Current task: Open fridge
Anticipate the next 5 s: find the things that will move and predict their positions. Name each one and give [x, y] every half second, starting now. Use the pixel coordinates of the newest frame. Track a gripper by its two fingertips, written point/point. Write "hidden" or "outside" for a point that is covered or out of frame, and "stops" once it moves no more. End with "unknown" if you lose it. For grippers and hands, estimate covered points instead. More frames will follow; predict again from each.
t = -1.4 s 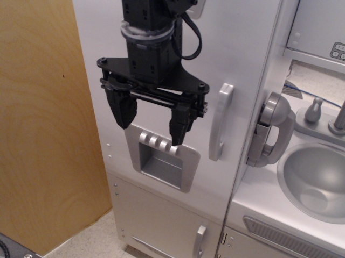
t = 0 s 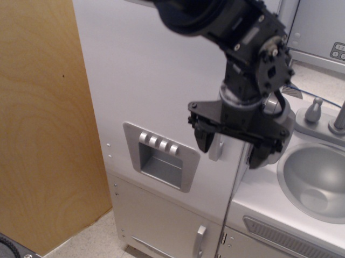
white toy fridge door: [172, 98] [172, 98] [172, 98] [172, 98] [164, 105] [163, 106] [163, 106] [163, 106] [157, 109] [142, 115] [91, 125]
black robot gripper: [204, 152]/[252, 168] [205, 143]/[241, 156] [205, 134]/[230, 143] [204, 127]/[220, 134] [182, 144]/[198, 153] [175, 172]/[210, 206] [225, 195]/[262, 237] [270, 187]/[311, 223] [254, 168]/[297, 199] [200, 164]/[241, 193] [132, 164]/[175, 193]

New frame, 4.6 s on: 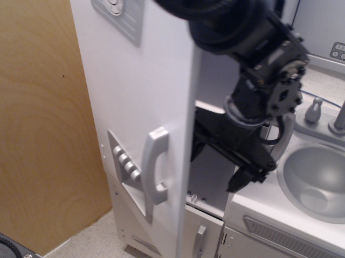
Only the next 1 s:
white toy fridge door: [139, 117] [79, 127] [45, 132]
black robot gripper: [189, 163]/[230, 192] [118, 165]/[161, 193] [77, 155]/[121, 178]

